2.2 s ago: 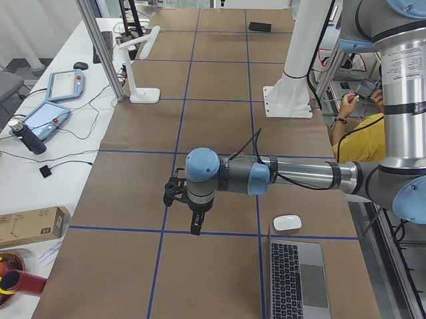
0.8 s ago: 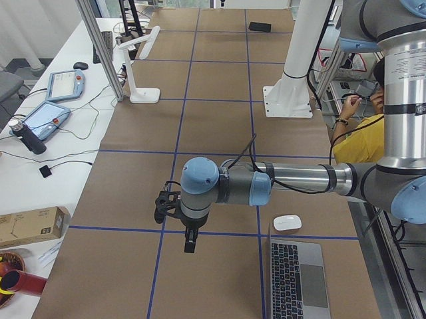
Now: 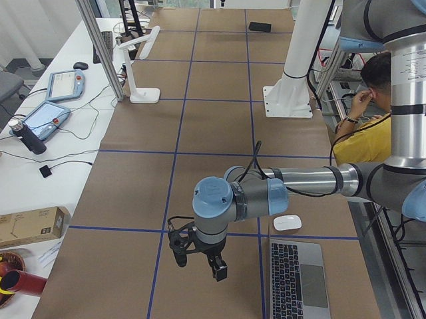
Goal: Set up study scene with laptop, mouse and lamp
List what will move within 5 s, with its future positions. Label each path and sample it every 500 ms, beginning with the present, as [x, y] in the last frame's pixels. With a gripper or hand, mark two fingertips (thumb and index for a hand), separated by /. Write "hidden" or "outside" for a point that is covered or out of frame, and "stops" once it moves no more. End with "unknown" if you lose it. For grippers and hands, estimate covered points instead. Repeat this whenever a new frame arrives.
grey open laptop: [298, 280] [298, 280] [298, 280] [298, 280] [290, 278] [280, 274] [258, 262] [224, 242] [201, 205] [183, 156] [182, 131]
hand on the left: [371, 97]/[370, 91] [372, 97]/[371, 91] [372, 97]/[372, 92] [372, 97]/[372, 92] [372, 97]/[373, 91] [373, 97]/[373, 91] [367, 104]/[366, 99] [357, 117]/[353, 114] outside outside outside
robot's left gripper: [215, 275]/[205, 248] [271, 283]/[245, 264] [283, 273]/[255, 264] [286, 276]/[258, 271] [282, 278]/[266, 276] [265, 272]/[263, 272] [243, 260]/[241, 260] [210, 227]/[208, 227] [178, 173]/[177, 172] [163, 121]/[162, 121] [167, 94]/[166, 94]

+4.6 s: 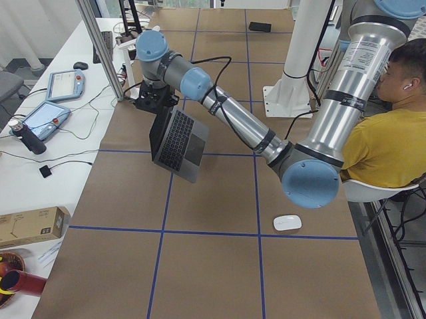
grey open laptop: [178, 142] [184, 126] [187, 115] [185, 114] [184, 113] [182, 112] stops
robot's left gripper: [163, 110]/[162, 110] [169, 89]/[168, 89] [174, 81]/[173, 81] [171, 81]/[170, 81] [167, 89]/[166, 89] [166, 92]/[165, 92] [170, 91]/[159, 89] [171, 91]/[153, 83] [174, 125]/[160, 111] [181, 172]/[175, 153] [189, 208]/[188, 185]

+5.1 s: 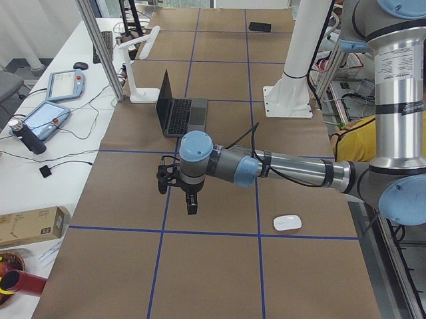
robot's left gripper: [190, 211]/[189, 189] [197, 229]/[196, 204] [200, 232]/[198, 207] [206, 235]/[204, 210] [207, 235]/[205, 211] [208, 236]/[205, 211] [210, 235]/[207, 210] [212, 234]/[209, 209] stops
robot's right gripper: [226, 2]/outside [237, 3]/outside [240, 4]/[245, 0] [234, 3]/[243, 0] [236, 8]/[247, 5] [244, 12]/[255, 8] [247, 16]/[257, 11] [249, 21]/[258, 15] [250, 24]/[259, 18] [249, 26]/[257, 20] [250, 27]/[257, 22]

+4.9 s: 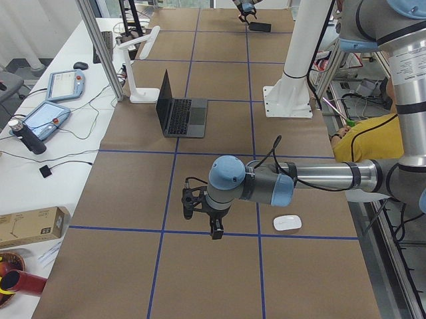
black mouse pad: [260, 27] [260, 27] [258, 27] [251, 28] [237, 34] [221, 41] [208, 49] [205, 62] [202, 74] [200, 79] [199, 82]
hand on the left: [351, 127]/[346, 126] [351, 127]/[346, 126] [352, 126]/[347, 125] [356, 123]/[351, 122] stops
robot's right gripper: [250, 26]/[257, 21] [252, 26]/[256, 23] [252, 25]/[254, 24] [247, 23]/[247, 23] [232, 25]/[232, 25] [214, 29]/[214, 29] [207, 41]/[207, 41] [204, 56]/[204, 56] [201, 63]/[201, 63] [194, 71]/[194, 71] [188, 76]/[188, 76]

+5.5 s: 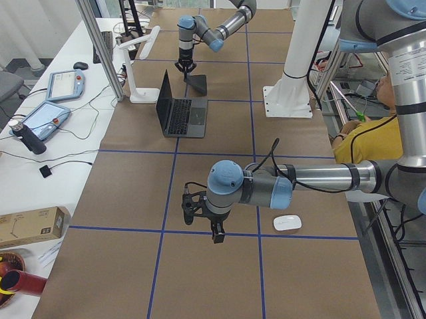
robot's left gripper: [215, 238]/[211, 213] [215, 239]/[211, 214] [213, 237]/[210, 212] [209, 230]/[207, 205] [209, 221]/[210, 196] [221, 217]/[224, 193] [249, 231]/[250, 209] [270, 232]/[268, 211] [280, 233]/[277, 212] [288, 226]/[283, 207] [295, 230]/[290, 211]
robot's right gripper: [186, 79]/[186, 79] [185, 80]/[186, 80] [180, 75]/[192, 76] [183, 60]/[196, 60] [194, 44]/[202, 39] [206, 24]/[208, 18] [214, 20]/[215, 14] stops

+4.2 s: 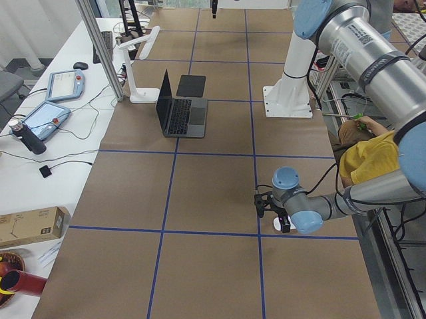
white computer mouse: [287, 223] [287, 223] [287, 223] [287, 223] [287, 223] [287, 220] [289, 212] [291, 205] [284, 191] [263, 165] [246, 138]
robot's left gripper: [282, 230]/[278, 210] [293, 227]/[288, 208] [295, 231]/[291, 212] [294, 233]/[290, 214] [293, 234]/[290, 216] [292, 230]/[290, 218] [296, 229]/[294, 216] [301, 217]/[299, 204] [293, 201]/[292, 188] [269, 173]/[268, 162] [249, 145]/[249, 135]

